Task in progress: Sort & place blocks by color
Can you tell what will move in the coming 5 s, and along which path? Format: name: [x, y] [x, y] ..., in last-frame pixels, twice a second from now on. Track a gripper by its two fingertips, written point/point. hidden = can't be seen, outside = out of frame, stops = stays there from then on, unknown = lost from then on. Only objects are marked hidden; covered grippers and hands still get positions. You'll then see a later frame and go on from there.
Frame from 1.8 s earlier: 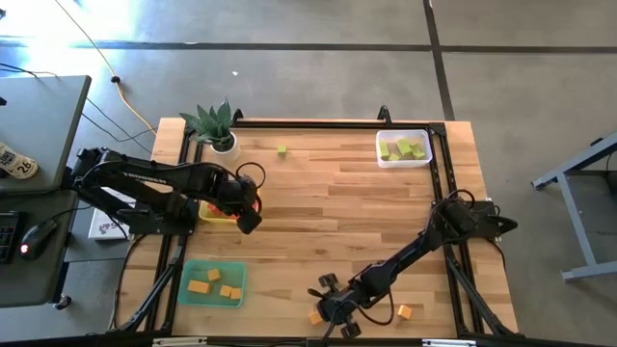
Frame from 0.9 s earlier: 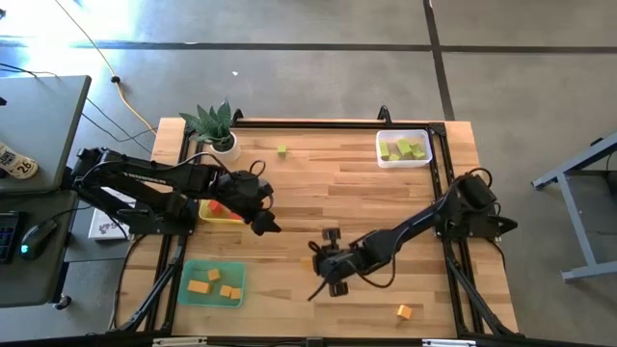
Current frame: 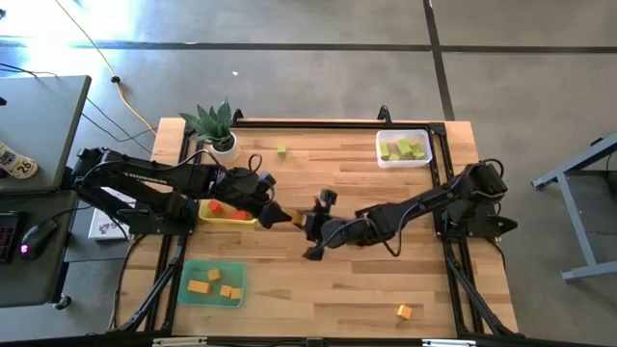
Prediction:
long orange block: [294, 217] [291, 211] [288, 207] [278, 221] [265, 242] hidden hidden [232, 278] stops
robot's left gripper: [286, 214]/[291, 219] [287, 209]/[292, 214] [291, 208]/[292, 210] [285, 216]/[286, 218] [250, 258]/[251, 260] [218, 277]/[218, 280] [220, 273]/[221, 283] [242, 246]/[243, 257] [272, 199]/[274, 209] [282, 154]/[286, 165] [272, 107]/[280, 119]
robot's right gripper: [296, 222]/[297, 216] [292, 216]/[293, 210] [292, 212]/[294, 206] [294, 227]/[298, 215] [305, 240]/[309, 228] [304, 235]/[308, 224] [304, 234]/[308, 223] [303, 229]/[308, 218] [302, 211]/[309, 202] [304, 186]/[311, 178] [312, 157]/[319, 150]

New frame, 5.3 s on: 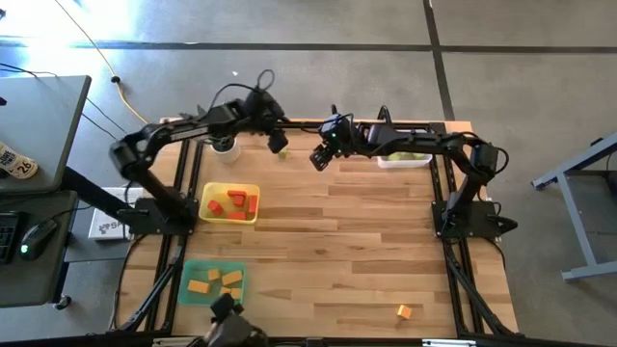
green cube: [281, 151] [281, 151] [281, 151] [281, 151] hidden hidden [300, 157] [308, 159] [316, 158] [320, 153] [325, 149]
robot's left gripper: [278, 120]/[285, 132] [276, 134]/[287, 139] [275, 137]/[287, 141] [275, 150]/[287, 153] [276, 149]/[283, 152] [283, 156]/[287, 159] [291, 159]/[295, 161] [304, 160]/[306, 161] [314, 157]/[314, 157] [319, 154]/[318, 153] [324, 153]/[323, 151]
robot's right gripper: [314, 151]/[321, 144] [315, 150]/[322, 143] [315, 150]/[322, 144] [314, 152]/[321, 146] [314, 152]/[321, 146] [314, 152]/[320, 146] [310, 162]/[316, 156] [311, 158]/[317, 149] [314, 163]/[320, 152] [318, 157]/[326, 147] [320, 152]/[325, 146]

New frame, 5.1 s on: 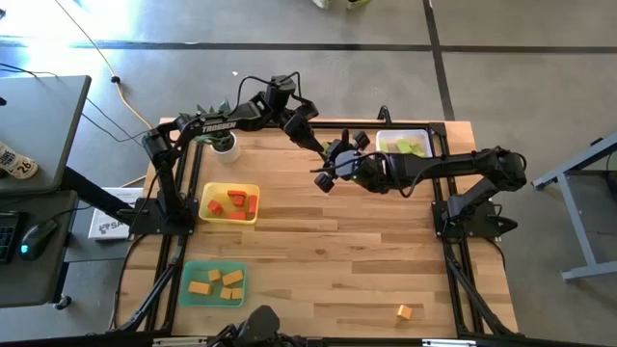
green cube: [326, 148] hidden hidden hidden hidden hidden hidden [395, 147] hidden hidden [396, 147]
robot's left gripper: [324, 153]/[323, 151] [326, 150]/[324, 149] [326, 137]/[323, 136] [329, 129]/[329, 130] [333, 137]/[332, 140] [315, 125]/[320, 133] [292, 133]/[298, 143] [275, 138]/[282, 149] [269, 152]/[276, 163] [262, 162]/[267, 174] [260, 176]/[264, 189]
robot's right gripper: [321, 151]/[325, 147] [321, 148]/[325, 143] [338, 143]/[341, 137] [370, 140]/[374, 136] [388, 129]/[393, 127] [399, 135]/[404, 134] [397, 141]/[402, 139] [391, 145]/[401, 143] [385, 159]/[395, 156] [375, 190]/[386, 187] [380, 237]/[389, 230]

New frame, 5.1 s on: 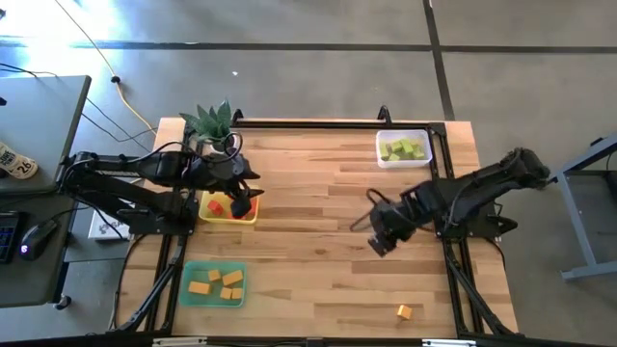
short orange block: [405, 311] [405, 311] [405, 311] hidden hidden hidden hidden [335, 264] [319, 240] [303, 217] [293, 198]
robot's left gripper: [260, 178]/[264, 191] [261, 180]/[264, 193] [260, 179]/[264, 192] [260, 179]/[264, 192] [260, 179]/[264, 192] [260, 179]/[264, 192] [262, 181]/[266, 193] [273, 183]/[274, 196] [278, 188]/[276, 205] [287, 192]/[285, 209] [288, 189]/[287, 206]
robot's right gripper: [382, 245]/[391, 238] [391, 279]/[398, 267] [395, 301]/[402, 289] [401, 318]/[408, 306] [403, 318]/[409, 308] [403, 316]/[408, 309] [383, 316]/[386, 311] [339, 272]/[342, 268] [303, 236]/[305, 233] [289, 210]/[291, 207] [290, 206]/[291, 203]

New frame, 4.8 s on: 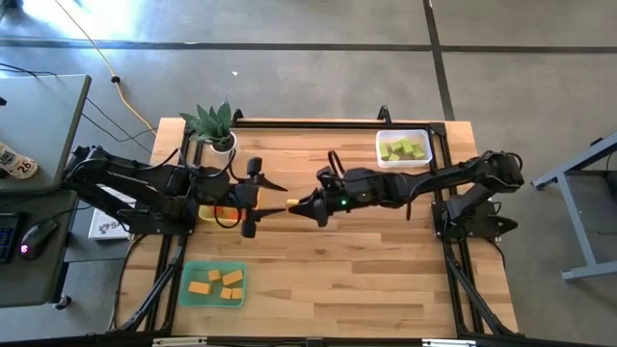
short orange block: [293, 202] [292, 191] [292, 185] [291, 185] [290, 186] [290, 187] [286, 192] [274, 205] [236, 241] [215, 269] [209, 289]
robot's left gripper: [289, 192]/[288, 209] [288, 188]/[287, 205] [287, 183]/[287, 200] [293, 182]/[293, 199] [296, 185]/[296, 193] [297, 183]/[297, 199] [296, 183]/[296, 192] [286, 194]/[286, 202] [247, 235]/[246, 243] [217, 267]/[214, 275] [216, 275]/[212, 286]
robot's right gripper: [290, 207]/[291, 205] [289, 195]/[291, 193] [287, 190]/[289, 188] [286, 189]/[288, 187] [287, 191]/[288, 189] [288, 190]/[290, 188] [288, 192]/[289, 190] [288, 194]/[291, 191] [290, 191]/[294, 186] [291, 181]/[295, 176] [291, 181]/[295, 177]

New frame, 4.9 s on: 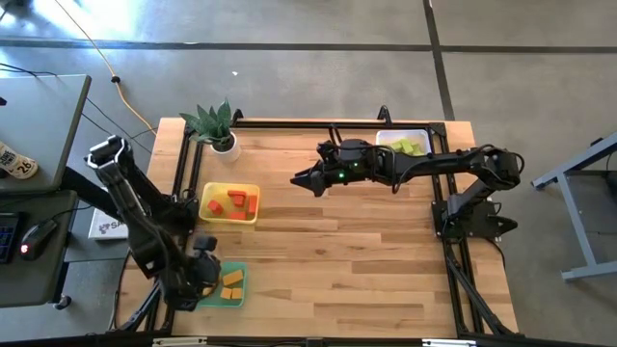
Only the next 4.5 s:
robot's left gripper: [217, 273]/[213, 284] [215, 278]/[211, 289] [231, 242]/[229, 254] [246, 224]/[243, 236] [245, 223]/[242, 232] [238, 220]/[234, 229] [240, 220]/[238, 228] [241, 216]/[239, 225] stops
robot's right gripper: [291, 180]/[295, 176] [291, 183]/[295, 179] [291, 187]/[295, 182] [286, 200]/[285, 189] [290, 219]/[287, 205] [290, 217]/[287, 205] [312, 206]/[306, 194] [359, 178]/[359, 164] [370, 180]/[372, 167] [379, 191]/[379, 179]

